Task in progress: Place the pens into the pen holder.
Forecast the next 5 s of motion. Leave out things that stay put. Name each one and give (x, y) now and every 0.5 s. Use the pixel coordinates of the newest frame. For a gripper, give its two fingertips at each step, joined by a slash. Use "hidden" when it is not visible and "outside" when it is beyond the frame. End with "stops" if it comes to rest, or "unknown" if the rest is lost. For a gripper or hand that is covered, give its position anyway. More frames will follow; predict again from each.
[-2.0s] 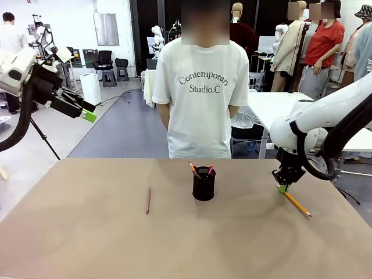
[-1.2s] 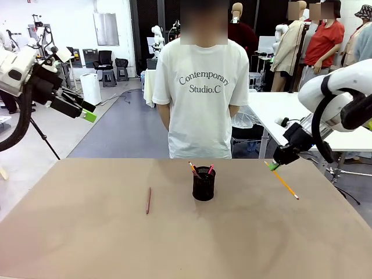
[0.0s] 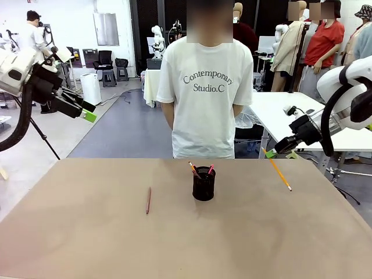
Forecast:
yellow pencil: (277, 169) (264, 151) (249, 135) (233, 126) (227, 123) (224, 126) (218, 135) (212, 141) (211, 148) (211, 154) (212, 160)
robot's right gripper: (268, 158)/(267, 157) (258, 142)/(258, 141) (246, 120)/(246, 120) (230, 113)/(230, 114) (227, 110)/(227, 111) (224, 115)/(225, 116) (219, 123)/(219, 124) (213, 129)/(213, 130) (211, 135)/(212, 136) (211, 142)/(212, 143) (212, 144)/(213, 145)

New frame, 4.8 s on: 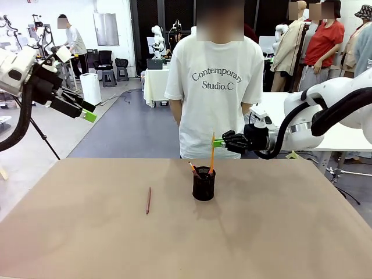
yellow pencil: (212, 156) (212, 167) (202, 177) stops
robot's right gripper: (212, 144)/(213, 145) (211, 144)/(213, 147) (212, 141)/(217, 150) (213, 140)/(221, 152) (213, 142)/(221, 153) (222, 133)/(231, 146) (236, 129)/(243, 138) (259, 117)/(261, 123) (278, 107)/(279, 113) (284, 99)/(287, 105) (284, 99)/(287, 105)

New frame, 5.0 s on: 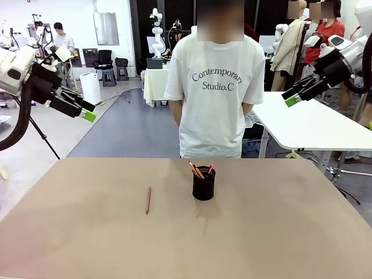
robot's left gripper: (95, 119)/(95, 108) (95, 119)/(95, 108) (95, 119)/(95, 108) (95, 119)/(95, 108) (107, 131)/(98, 122) (122, 152)/(107, 143) (134, 153)/(118, 144) (133, 154)/(117, 145) (141, 157)/(120, 151) (151, 173)/(128, 169) (156, 175)/(134, 173)

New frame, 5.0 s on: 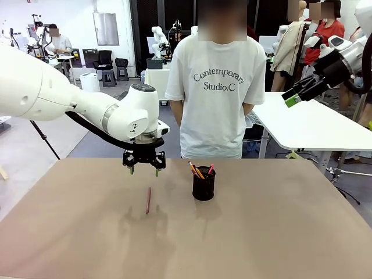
dusty pink pen: (149, 201) (149, 201) (149, 201) (149, 201) (149, 201) (149, 201) (149, 201) (149, 201) (148, 201) (147, 200) (147, 190)
robot's left gripper: (156, 175)/(134, 173) (157, 177)/(134, 174) (156, 182)/(133, 181) (156, 186)/(133, 186) (157, 187)/(134, 187) (158, 189)/(136, 190) (159, 192)/(137, 192) (158, 193)/(140, 194) (152, 194)/(145, 194) (149, 196)/(147, 196) (150, 185)/(148, 185)

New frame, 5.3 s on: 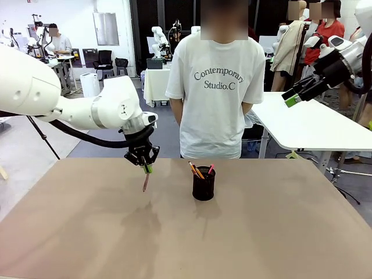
dusty pink pen: (147, 178) (148, 174) (149, 173) (153, 165) (162, 147) (169, 137) (170, 135) (178, 136) (194, 141) (208, 143) (211, 148)
robot's left gripper: (151, 172)/(148, 172) (155, 166)/(153, 166) (157, 165)/(155, 165) (159, 158)/(158, 158) (168, 134)/(168, 134) (176, 125)/(176, 124) (176, 124)/(176, 123) (182, 126)/(182, 126) (200, 133)/(200, 131) (212, 136)/(213, 134) (216, 142)/(217, 140)

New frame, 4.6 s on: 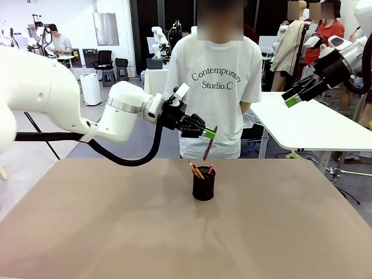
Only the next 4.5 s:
dusty pink pen: (210, 144) (211, 149) (212, 156) (213, 163) (209, 175) (204, 178) stops
robot's left gripper: (214, 137)/(215, 135) (215, 143)/(216, 141) (215, 150)/(216, 148) (217, 157)/(218, 156) (216, 159)/(218, 157) (211, 159)/(217, 151) (208, 159)/(217, 148) (209, 160)/(217, 149) (198, 153)/(207, 144) (188, 146)/(197, 139)

